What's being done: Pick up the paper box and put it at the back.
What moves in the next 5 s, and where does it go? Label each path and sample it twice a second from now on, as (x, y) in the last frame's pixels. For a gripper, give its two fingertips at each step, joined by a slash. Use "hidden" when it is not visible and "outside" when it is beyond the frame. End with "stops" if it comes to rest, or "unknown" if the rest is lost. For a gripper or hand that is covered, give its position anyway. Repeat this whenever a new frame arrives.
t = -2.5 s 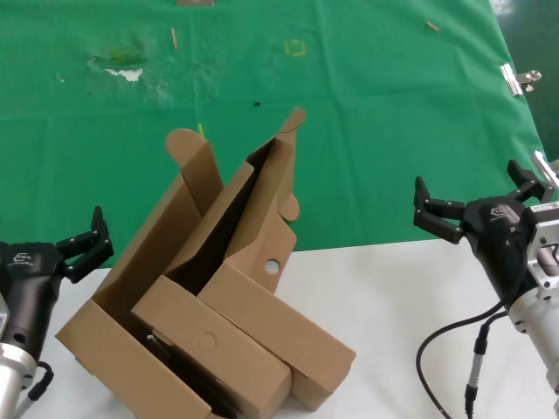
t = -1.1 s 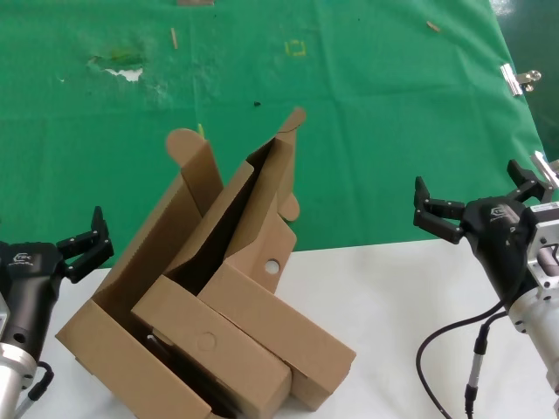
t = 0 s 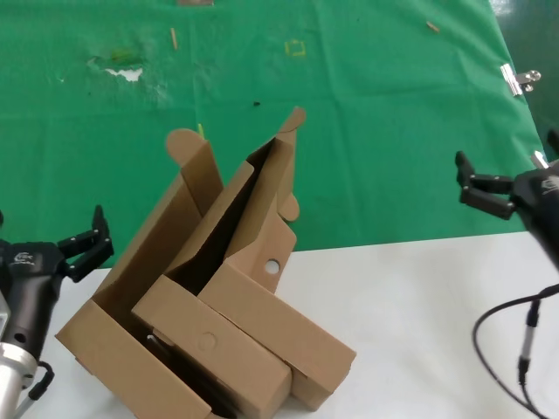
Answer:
brown cardboard box with holed flap: (273, 281) (273, 281) (273, 281) (273, 281) (273, 281) (273, 281) (273, 281) (273, 281) (273, 281) (311, 251) (411, 221)
brown cardboard box with circular imprint: (214, 299) (214, 299) (214, 299) (214, 299) (214, 299) (214, 299) (214, 299) (214, 299) (214, 299) (225, 292) (223, 290)
robot's left gripper: outside/(93, 211) (4, 208)/(85, 207) (21, 203)/(72, 202) (39, 200)/(56, 199) (45, 199)/(51, 199) stops
robot's right gripper: (466, 155)/(557, 132) (548, 147)/outside (546, 247)/outside (500, 368)/(552, 270) (436, 400)/(474, 301) outside/(424, 326) outside/(395, 352) outside/(363, 365) (327, 417)/(343, 361) (330, 386)/(337, 361) (356, 342)/(358, 335)

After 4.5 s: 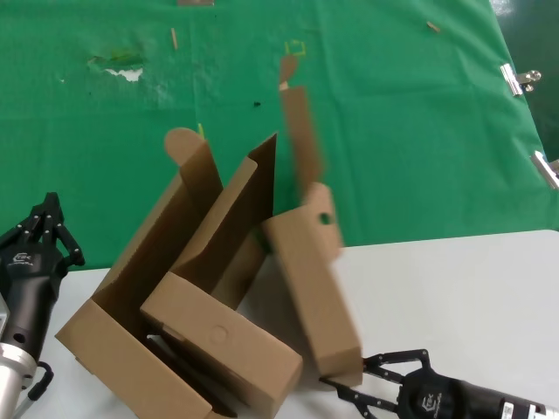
brown cardboard box with holed flap: (311, 251) (411, 221) (468, 163) (441, 136) (427, 133) (416, 136) (404, 139) (402, 144) stops
robot's right gripper: (330, 386)/(337, 361) (356, 342)/(358, 335) (418, 258)/(421, 253) (418, 262)/(419, 257) (380, 226)/(380, 222) (413, 221)/(413, 217) (411, 238)/(411, 233) (413, 234)/(414, 214) (414, 188)/(424, 139) (551, 87)/outside (540, 107)/outside

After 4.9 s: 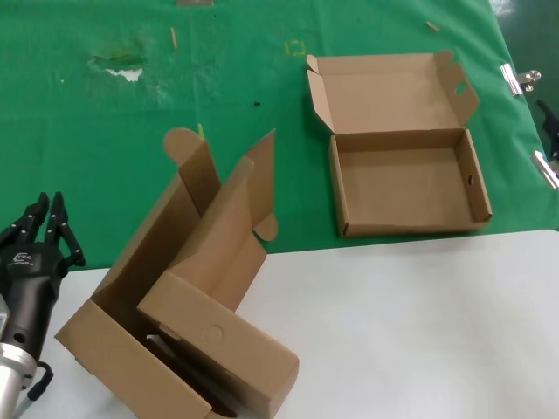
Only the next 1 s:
robot's left gripper: (41, 199)/(54, 199) (31, 201)/(63, 200) (8, 207)/(82, 206)
robot's right gripper: (543, 103)/outside (524, 121)/outside (500, 140)/outside

